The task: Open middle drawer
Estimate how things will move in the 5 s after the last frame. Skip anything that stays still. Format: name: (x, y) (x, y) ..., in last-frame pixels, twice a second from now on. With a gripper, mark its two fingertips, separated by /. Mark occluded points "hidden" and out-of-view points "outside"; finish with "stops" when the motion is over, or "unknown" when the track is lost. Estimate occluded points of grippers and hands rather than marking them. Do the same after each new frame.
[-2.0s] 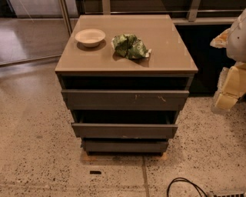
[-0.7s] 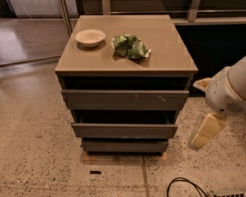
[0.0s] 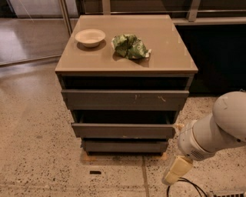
robot gripper: (175, 125)/(165, 183) (165, 129)/(156, 183) (155, 134)/(146, 184) (143, 130)/(133, 176) (142, 130)/(131, 176) (138, 119)/(126, 160) (135, 109)/(121, 144) (134, 110)/(119, 145) (133, 115)/(117, 147) (130, 118)/(115, 149) (129, 115)/(114, 144)

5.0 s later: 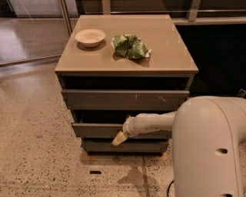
gray middle drawer: (125, 125) (125, 125) (125, 125) (125, 125) (125, 126) (125, 127) (125, 129) (125, 130) (125, 132) (125, 137) (125, 138)
robot gripper: (129, 115)/(114, 144) (129, 117)/(114, 146) (129, 118)/(113, 148) (129, 119)/(113, 149) (129, 120)/(113, 150) (128, 121)/(113, 153) (128, 125)/(114, 156) (128, 125)/(113, 157) (129, 131)/(115, 164) (132, 139)/(119, 172) (134, 142)/(120, 175)

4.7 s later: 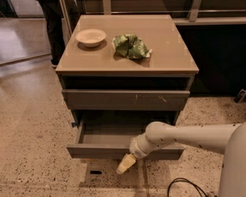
gray middle drawer: (125, 137) (125, 138) (125, 140) (125, 141) (125, 142) (125, 143) (125, 144) (125, 144) (125, 145) stops
robot gripper: (132, 139)/(119, 172) (135, 143)/(121, 177) (136, 146)/(122, 181) (137, 148)/(123, 185) (136, 147)/(123, 184) (133, 144)/(121, 182) (130, 140)/(120, 179) (130, 148)/(119, 187) (131, 155)/(120, 195) (137, 162)/(127, 195) (137, 162)/(129, 195)

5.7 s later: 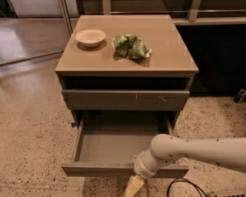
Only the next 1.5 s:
robot gripper: (134, 157)/(126, 195) (134, 159)/(124, 195) (136, 166)/(126, 195) (137, 173)/(129, 195)

